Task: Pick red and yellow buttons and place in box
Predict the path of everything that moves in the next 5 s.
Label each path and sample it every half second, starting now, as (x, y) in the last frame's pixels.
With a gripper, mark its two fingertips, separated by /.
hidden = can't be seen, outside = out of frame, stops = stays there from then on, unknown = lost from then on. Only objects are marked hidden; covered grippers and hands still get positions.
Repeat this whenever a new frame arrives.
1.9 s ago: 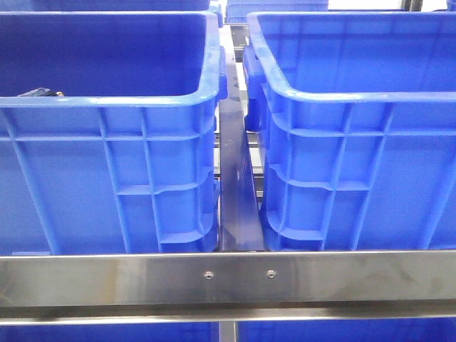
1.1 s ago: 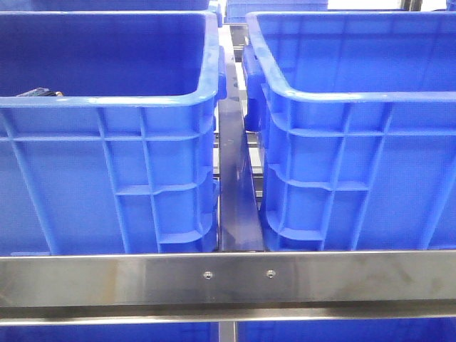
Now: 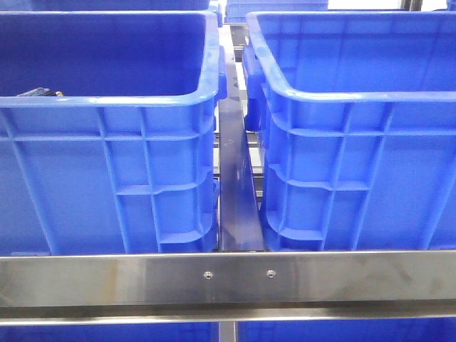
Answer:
red mushroom push button: (47, 102) (47, 102) (47, 102) (47, 102) (47, 102) (47, 102) (47, 102) (47, 102) (47, 99) (48, 92) (36, 70)
left gripper: outside outside outside outside outside outside (42, 71)/(3, 95) (51, 77)/(10, 97) (56, 82)/(19, 98) (54, 83)/(30, 98) (32, 64)/(18, 85)

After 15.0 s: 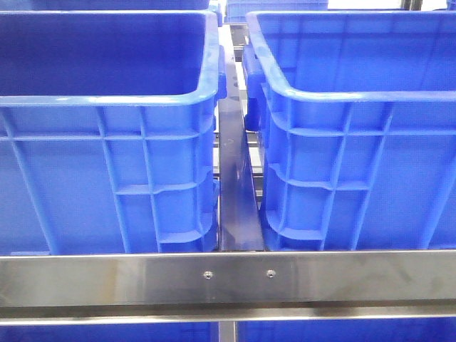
red mushroom push button: hidden (338, 58) (342, 105) (342, 105) hidden hidden hidden hidden hidden hidden hidden
right gripper: outside (343, 33)/(362, 57) (337, 86)/(363, 108) (338, 87)/(364, 110) (340, 85)/(376, 118) (341, 85)/(378, 118) (348, 79)/(386, 109) (354, 66)/(394, 93) outside outside outside

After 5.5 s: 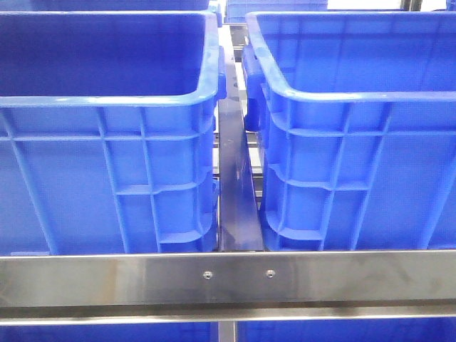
left gripper: outside outside outside outside outside outside (1, 79)/(0, 89) (7, 86)/(0, 95) (4, 91)/(0, 99) (11, 111)/(0, 115) (4, 123)/(0, 125)

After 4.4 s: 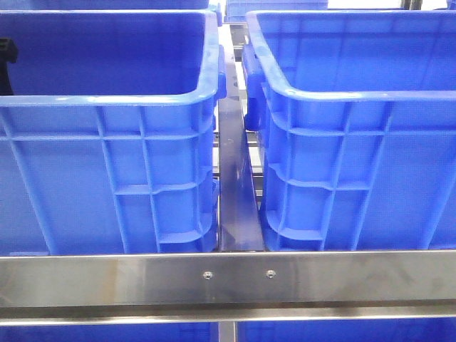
left gripper: (13, 108)/(0, 113) (6, 120)/(0, 123) outside outside outside outside outside outside outside outside outside

